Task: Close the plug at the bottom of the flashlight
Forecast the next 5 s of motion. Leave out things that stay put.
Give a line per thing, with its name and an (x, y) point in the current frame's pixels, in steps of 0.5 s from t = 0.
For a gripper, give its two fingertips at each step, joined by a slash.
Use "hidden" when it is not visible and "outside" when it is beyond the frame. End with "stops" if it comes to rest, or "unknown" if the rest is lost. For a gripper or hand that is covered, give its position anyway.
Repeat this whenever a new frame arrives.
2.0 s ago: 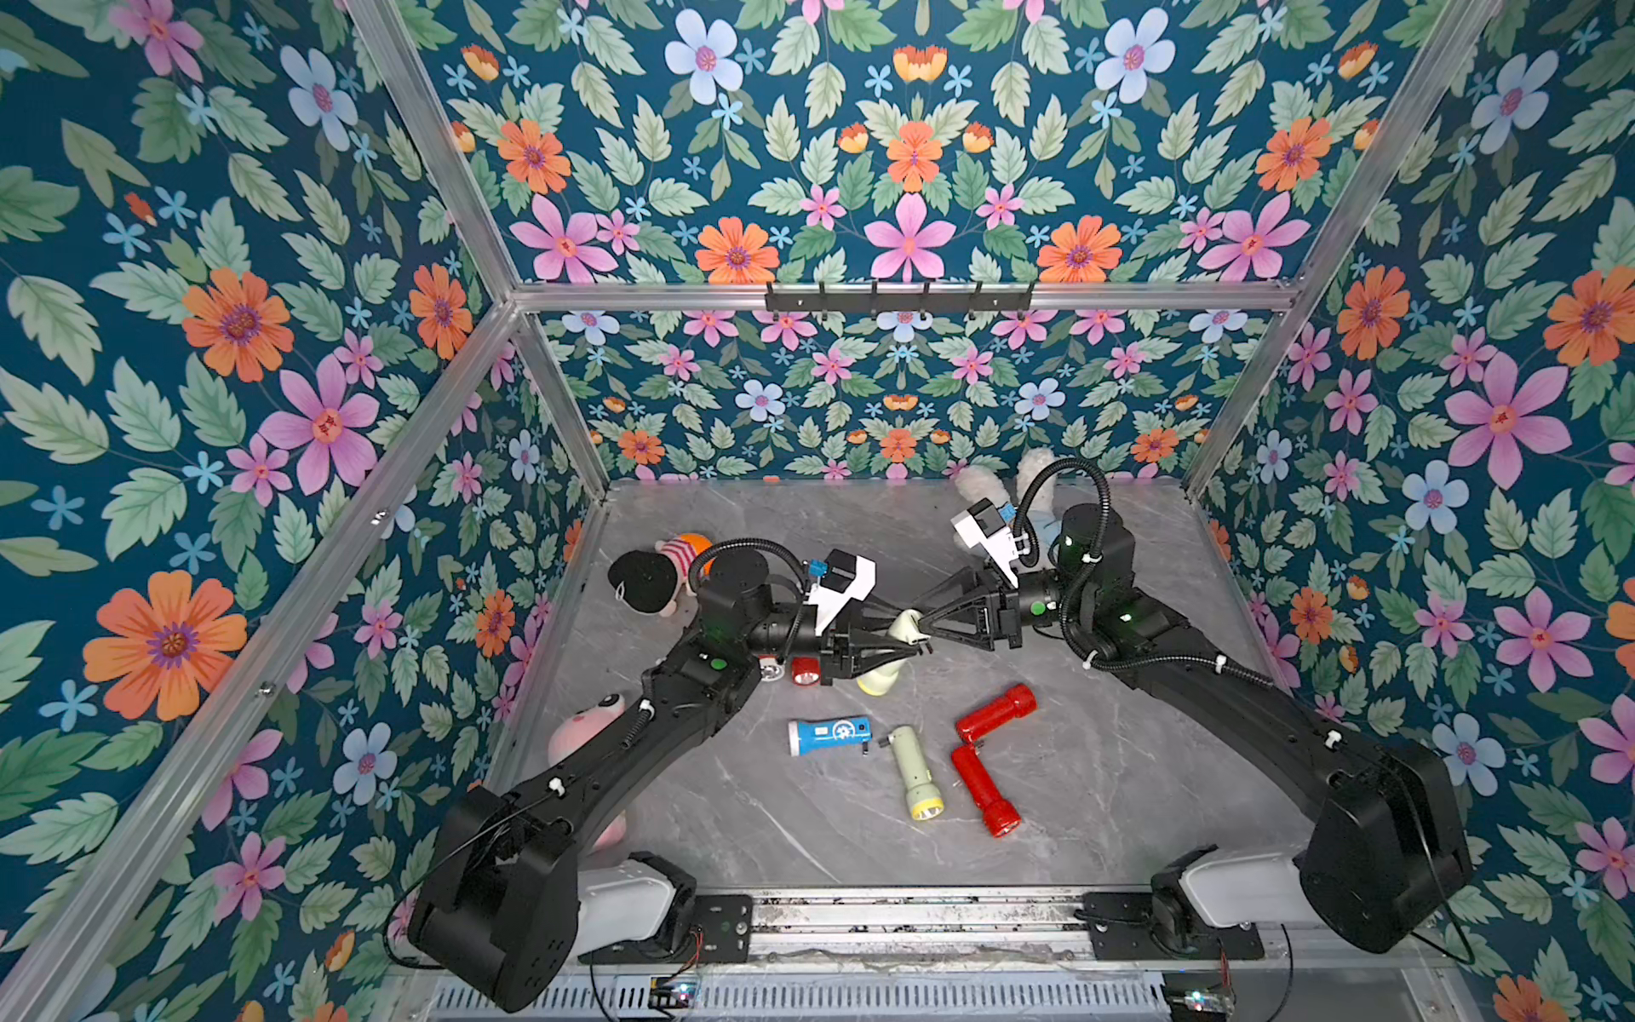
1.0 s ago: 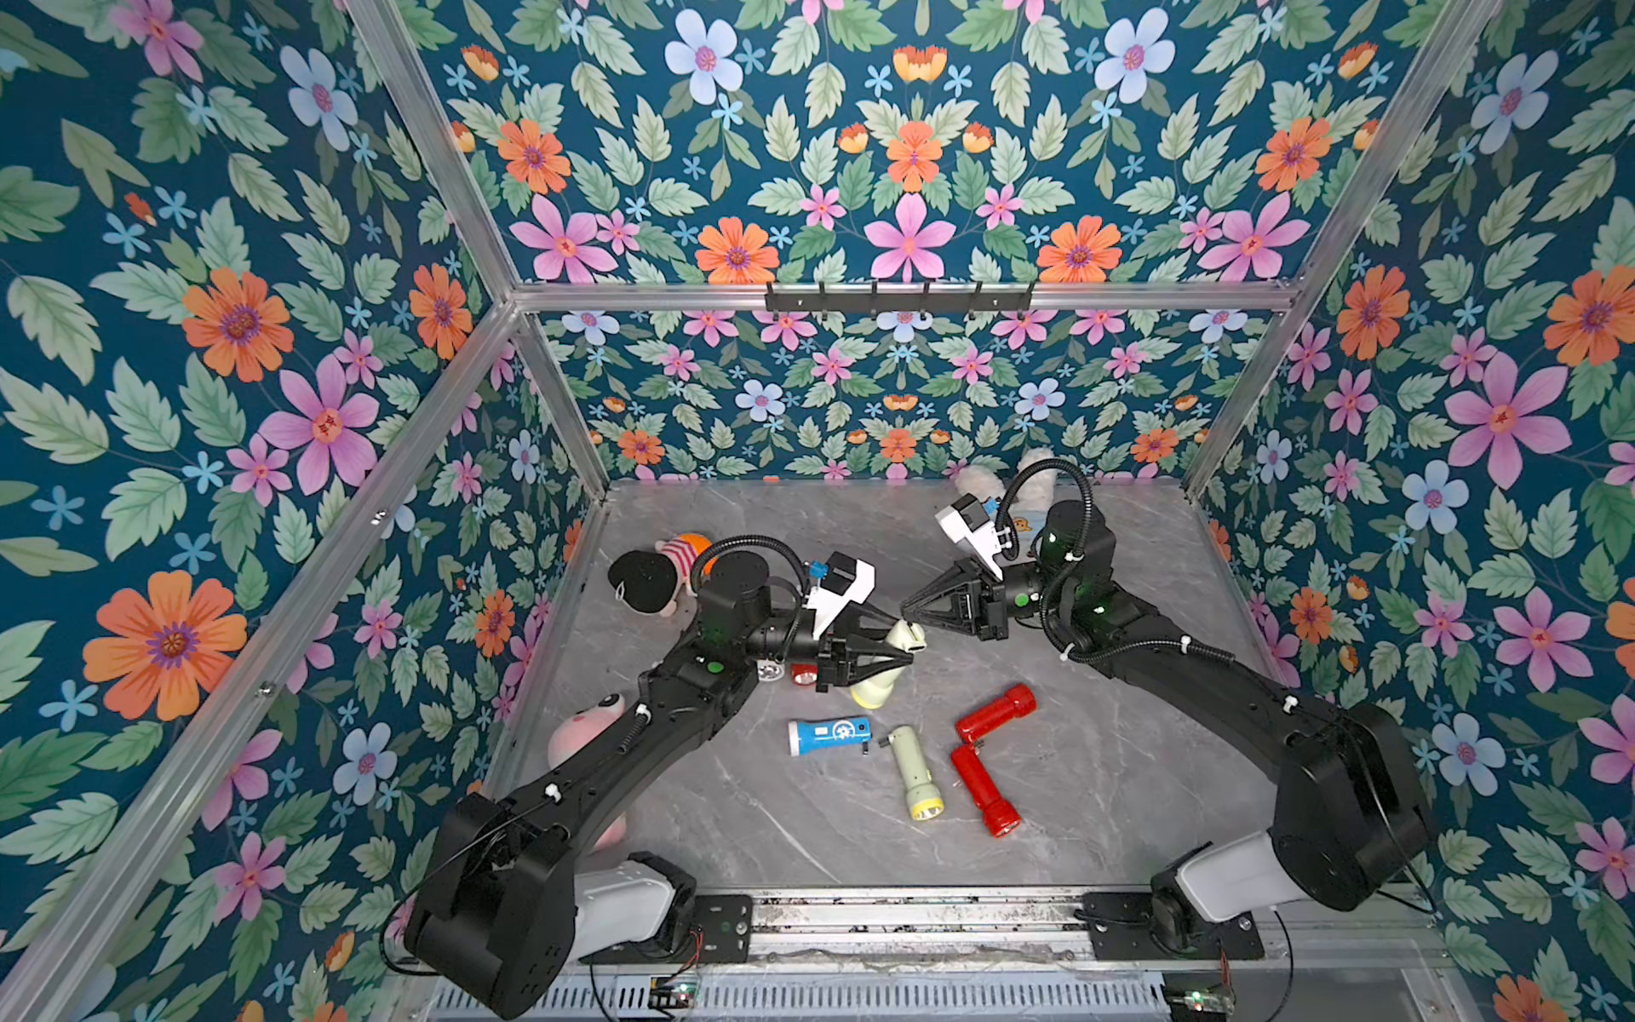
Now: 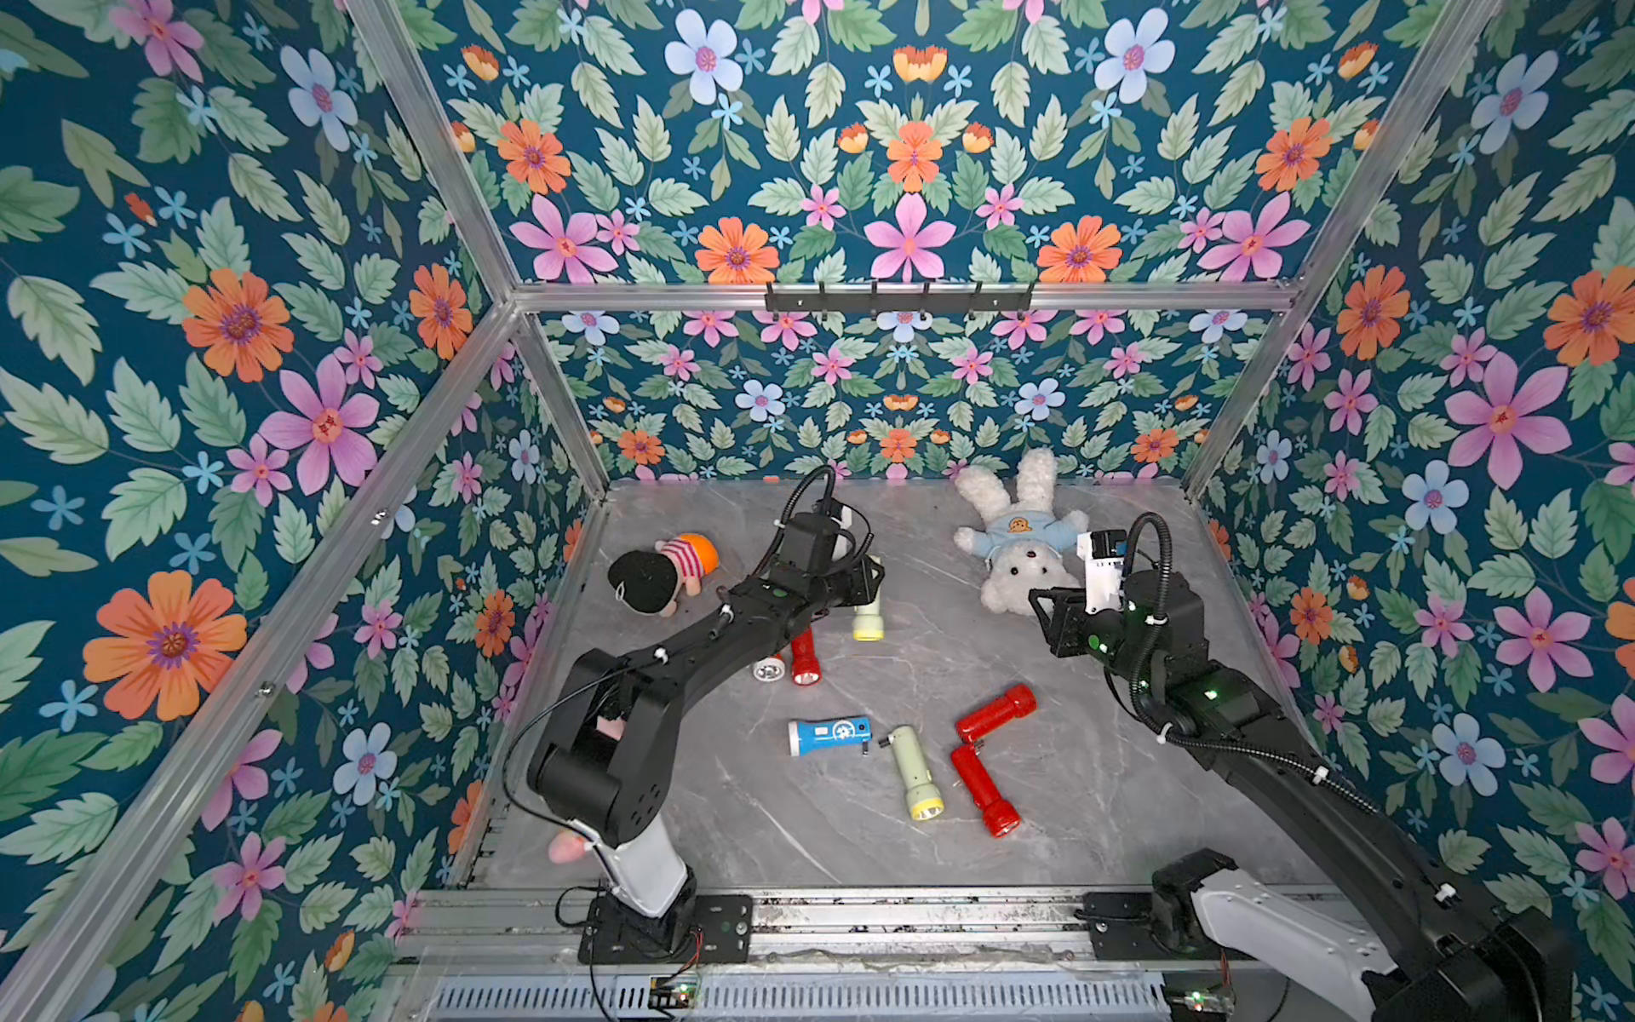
pale green flashlight: (866, 603) (863, 631) (854, 642) (845, 645) (841, 649) (841, 649) hidden hidden (841, 649) stops
robot's left gripper: (865, 574)/(883, 572) (853, 611)/(872, 606) (837, 630)/(856, 625) (830, 632)/(855, 626) (828, 608)/(856, 601) (823, 621)/(851, 618) (820, 676)/(848, 688) (823, 703)/(847, 721) (814, 714)/(835, 738) (818, 720)/(838, 746) (818, 733)/(838, 760)
robot's right gripper: (1030, 593)/(1050, 592) (1029, 598)/(1052, 598) (1026, 600)/(1050, 599) (1024, 600)/(1048, 600) (1022, 601)/(1049, 601) (981, 612)/(1011, 605) (986, 634)/(1016, 628) (993, 636)/(1024, 630) stops

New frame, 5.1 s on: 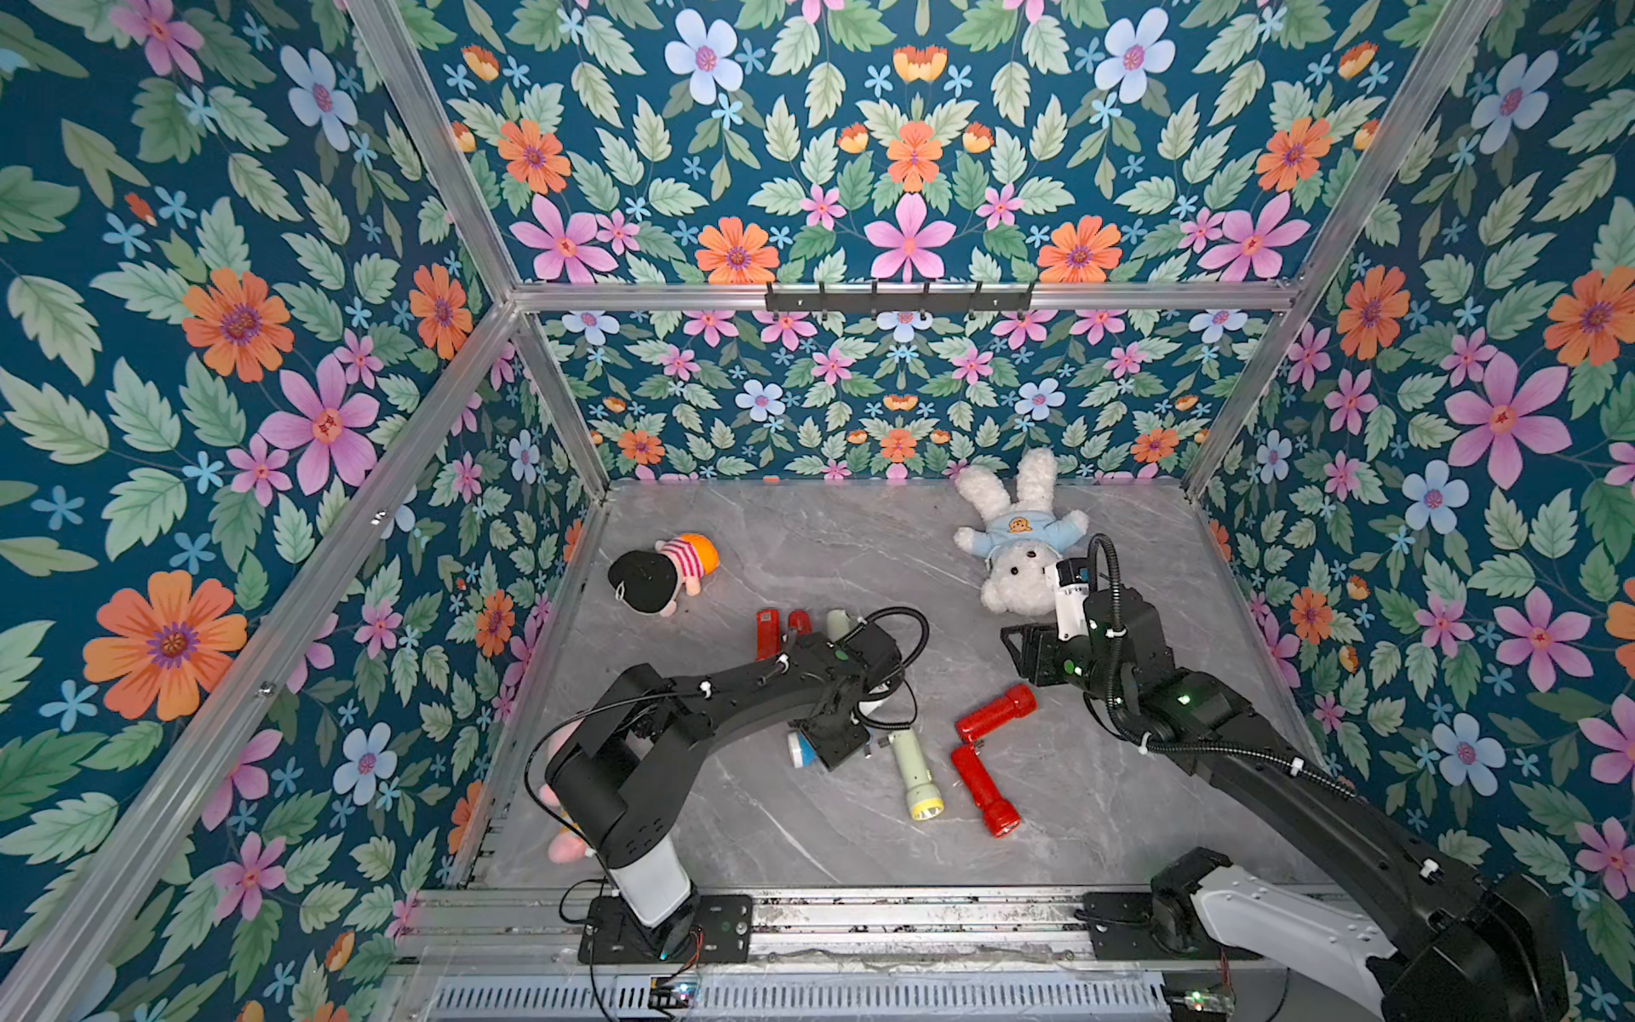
blue flashlight: (828, 741) (832, 741) (845, 724) (885, 663) (908, 645) (911, 653) (914, 660) (913, 668) (910, 673) stops
robot's left gripper: (820, 733)/(839, 760) (827, 750)/(843, 772) (835, 725)/(848, 743) (877, 645)/(894, 662) (908, 632)/(924, 651) (915, 635)/(928, 658) (924, 648)/(933, 672) (923, 655)/(931, 680) (924, 661)/(931, 686) (922, 666)/(928, 691) (920, 675)/(925, 700)
robot's right gripper: (1002, 633)/(1033, 631) (1005, 635)/(1036, 633) (1008, 636)/(1039, 634) (1005, 633)/(1037, 632) (991, 615)/(1020, 610) (962, 617)/(969, 595) (934, 627)/(938, 597) (925, 641)/(925, 612) (920, 646)/(916, 624) (916, 643)/(912, 629) (907, 635)/(907, 633)

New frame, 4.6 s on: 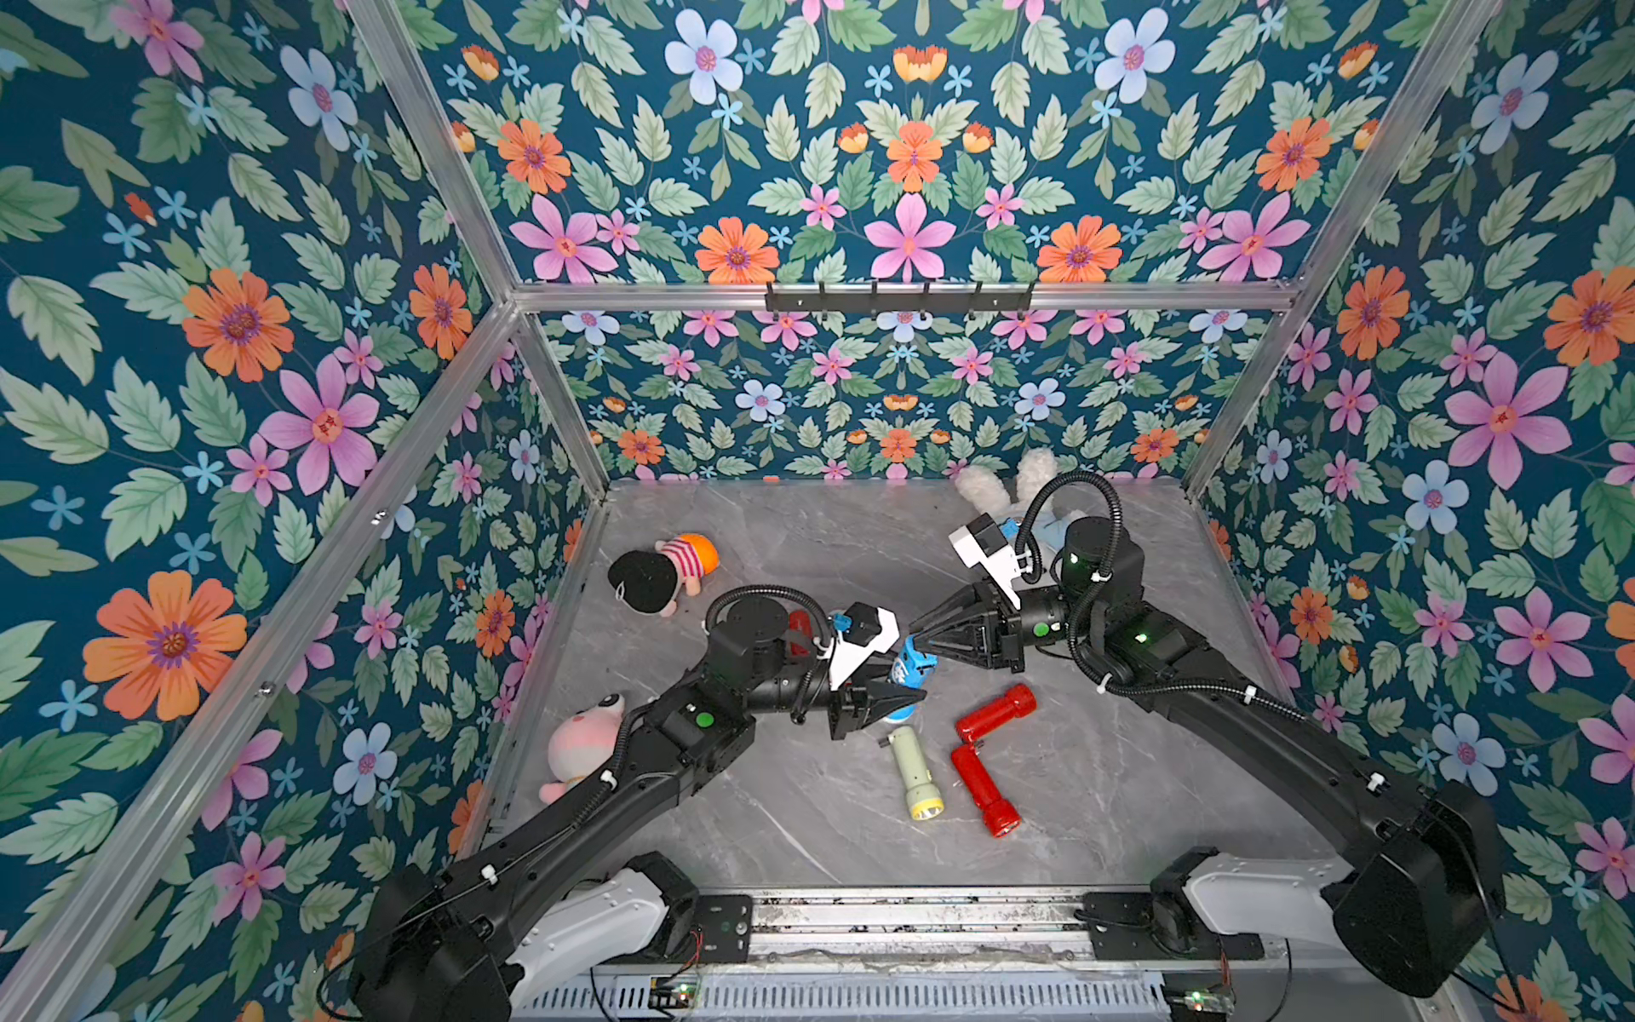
blue flashlight: (907, 680) (907, 681) (905, 668) (906, 621) (897, 606) (880, 623) (881, 633) (886, 641) stops
robot's left gripper: (921, 668)/(927, 692) (920, 675)/(925, 700) (920, 666)/(925, 693) (905, 602)/(920, 619) (886, 594)/(905, 597) (872, 626)/(891, 624) (873, 640)/(891, 637) (880, 647)/(898, 642) (877, 655)/(899, 649) (869, 637)/(895, 630) (879, 689)/(908, 687)
robot's right gripper: (914, 641)/(911, 630) (906, 633)/(906, 632) (914, 589)/(916, 587) (983, 589)/(987, 588) (1014, 617)/(1020, 616) (1014, 620)/(1021, 620) (1015, 624)/(1023, 624) (1016, 626)/(1026, 626) (1016, 627)/(1026, 626) (1015, 625)/(1028, 624) (1006, 614)/(1031, 614)

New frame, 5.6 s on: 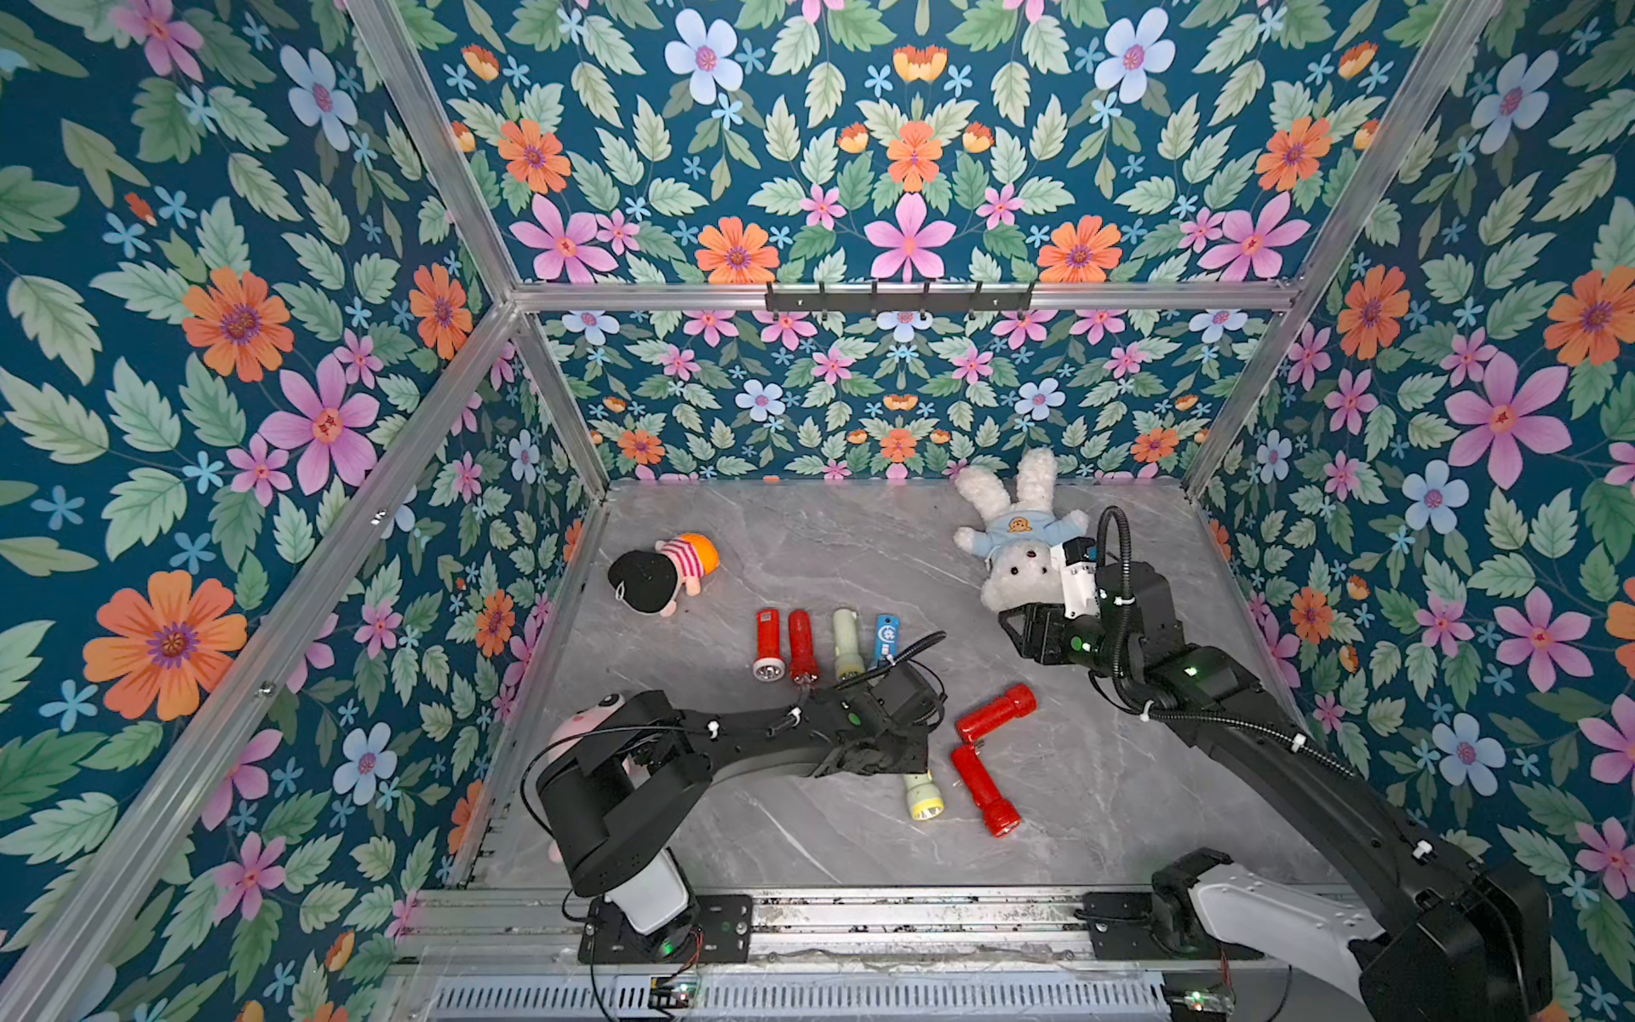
pale green flashlight: (915, 772) (911, 772) (891, 740) (866, 698) (873, 712) (867, 696) (848, 659) (846, 641) stops
robot's left gripper: (894, 754)/(925, 754) (907, 750)/(931, 750) (891, 698)/(913, 703) (869, 665)/(889, 680) (892, 681)/(908, 705) (875, 679)/(892, 705) (840, 630)/(863, 646) (847, 610)/(871, 626) stops
robot's right gripper: (1001, 617)/(1035, 617) (1002, 622)/(1038, 623) (1002, 623)/(1037, 623) (990, 619)/(1019, 617) (930, 637)/(942, 624) (914, 652)/(914, 630) (914, 586)/(936, 584) (863, 591)/(888, 593) (855, 588)/(877, 592) stops

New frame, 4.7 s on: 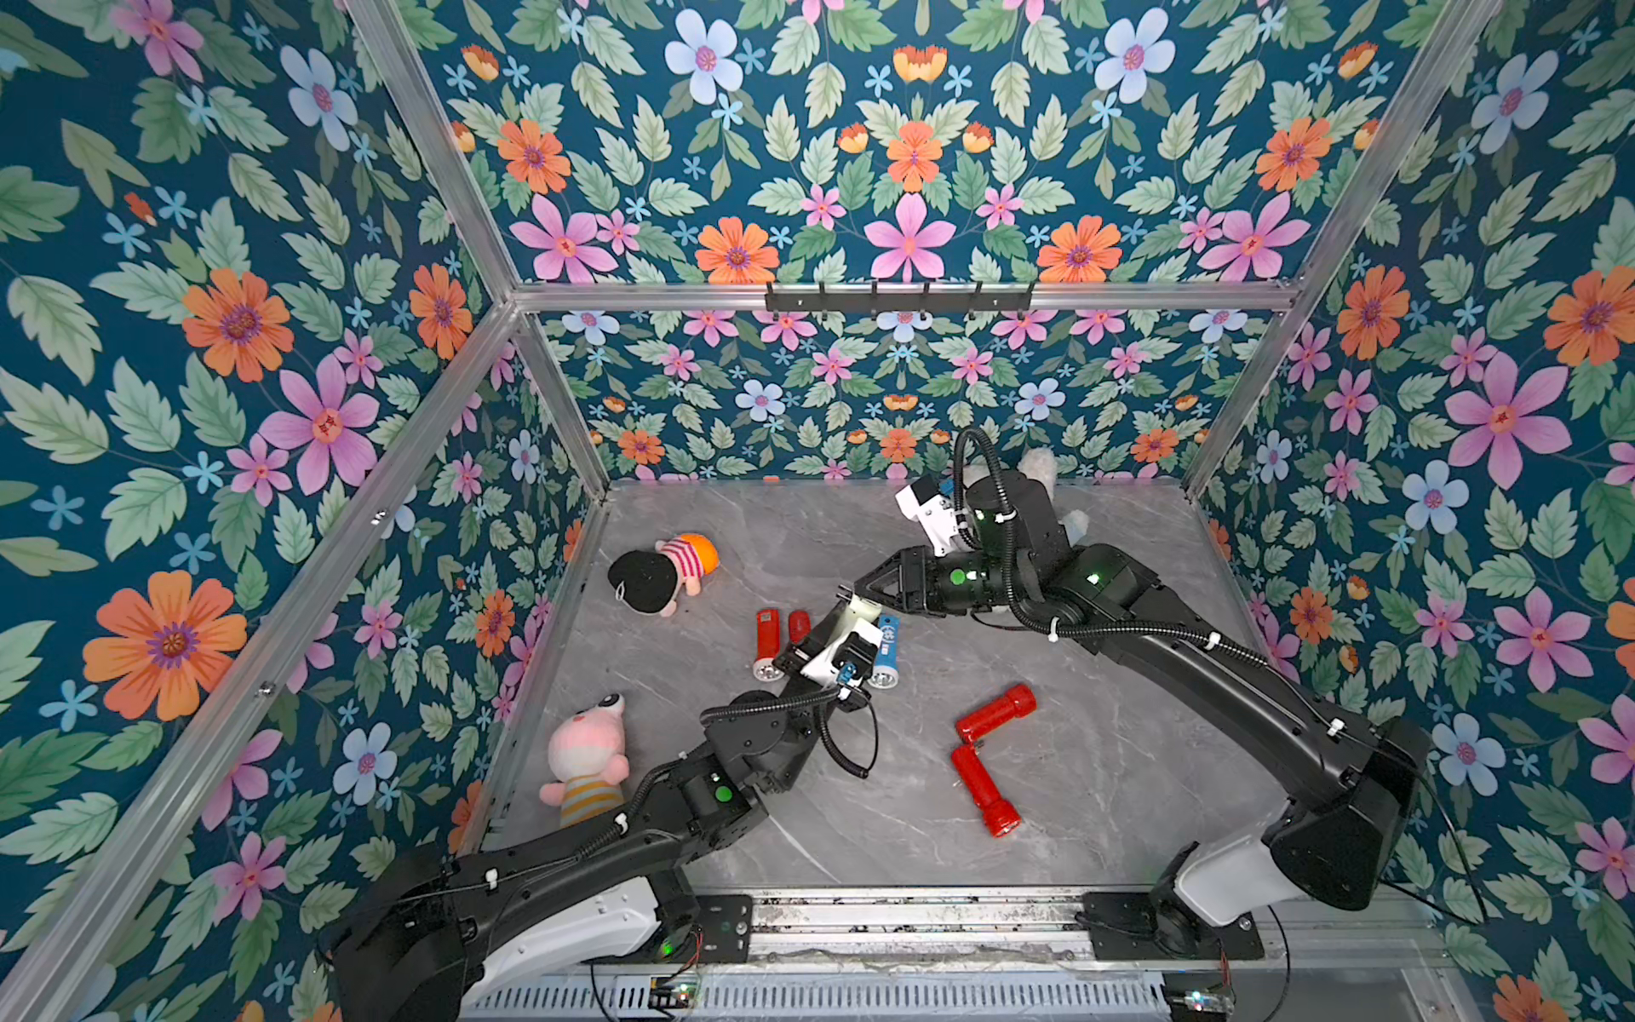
pale green flashlight: (851, 634) (843, 629) (838, 621) (829, 606) hidden hidden (880, 612) (928, 630) (932, 648) stops
robot's left gripper: (851, 601)/(874, 617) (846, 592)/(869, 607) (840, 587)/(863, 601) (827, 573)/(854, 586) (783, 567)/(811, 572) (772, 593)/(795, 591) (883, 588)/(905, 587) (928, 614)/(948, 614) (930, 630)/(950, 629) (928, 642)/(948, 641) (920, 642)/(950, 641)
robot's right gripper: (858, 589)/(871, 591) (857, 588)/(874, 591) (861, 587)/(869, 589) (874, 607)/(874, 608) (941, 622)/(946, 623) (974, 643)/(979, 645) (1004, 651)/(1009, 654) (1016, 666)/(1021, 668) stops

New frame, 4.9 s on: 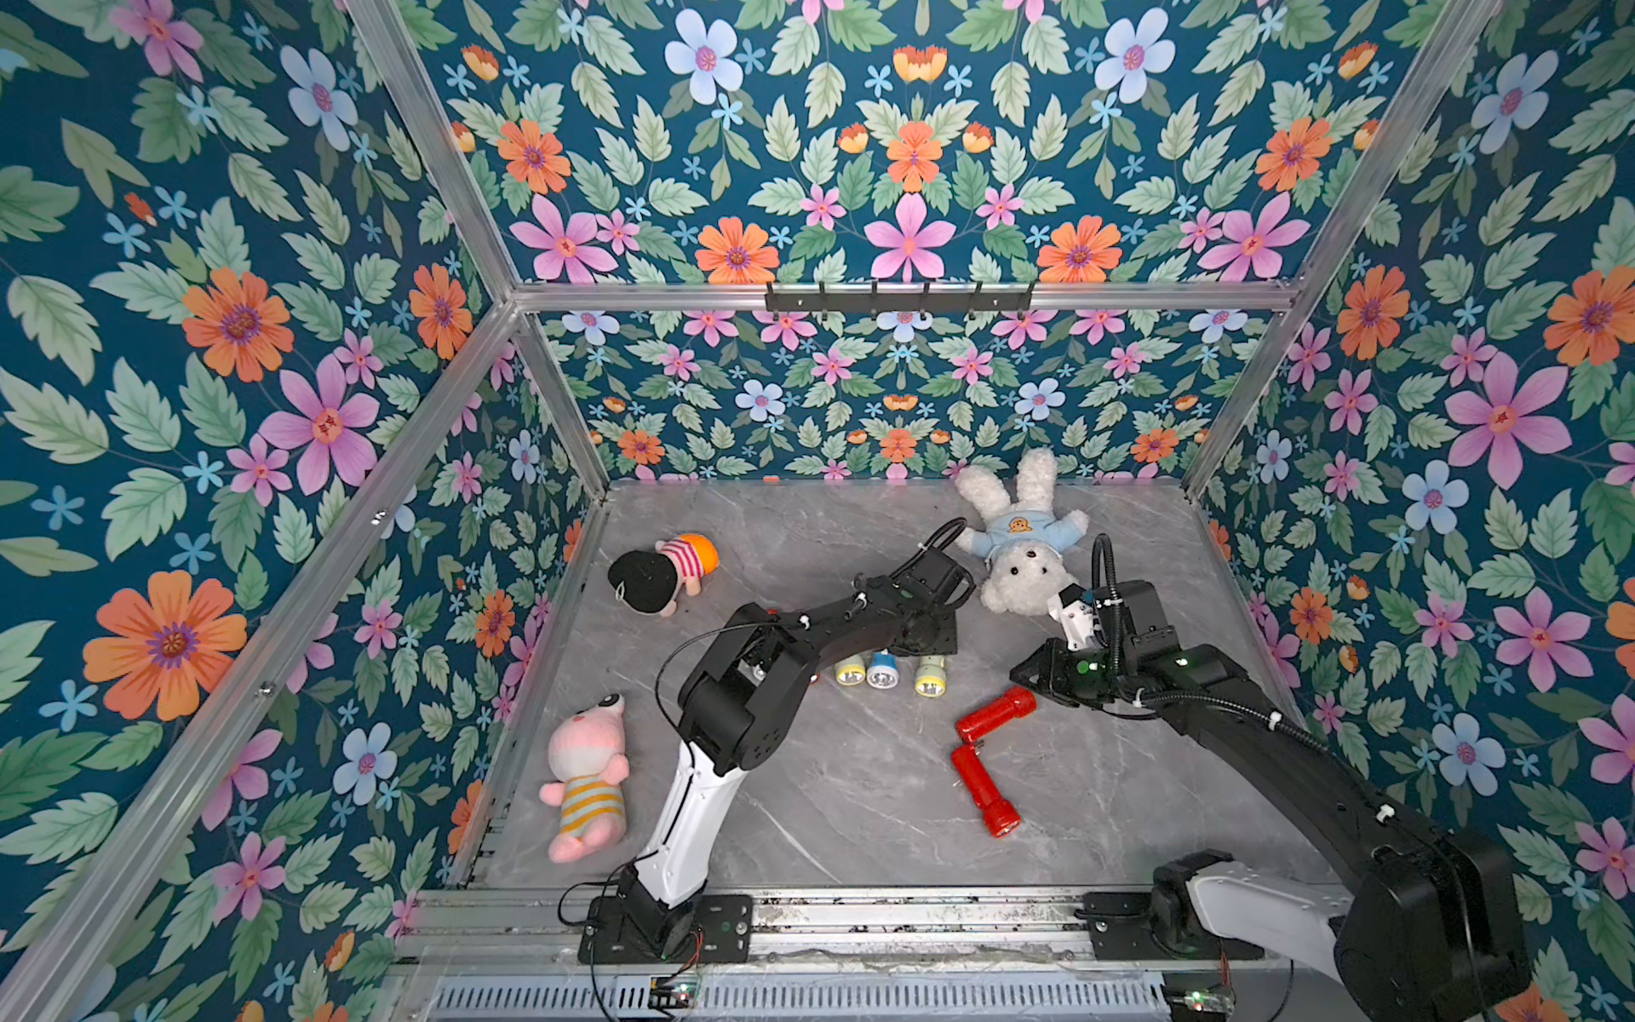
red flashlight: (986, 789) (986, 789) (986, 789) (986, 789) (987, 790) (998, 797) (999, 797) (991, 790) (971, 769) hidden (848, 700)
robot's left gripper: (920, 643)/(949, 641) (928, 606)/(961, 604) (907, 625)/(943, 624) (913, 703)/(950, 705) (952, 746)/(990, 747) (959, 775)/(999, 777) (972, 788)/(1013, 791) (992, 791)/(1009, 792) (948, 742)/(970, 747) (869, 689)/(892, 696) (844, 681)/(865, 693)
robot's right gripper: (1011, 675)/(1018, 678) (1010, 676)/(1018, 679) (1014, 702)/(1026, 707) (1017, 733)/(1032, 740) (1009, 767)/(1024, 773) (1007, 795)/(1026, 801) (1015, 806)/(1035, 812) (1020, 798)/(1044, 804) (1018, 763)/(1041, 768) (992, 710)/(1009, 713) (944, 651)/(957, 650)

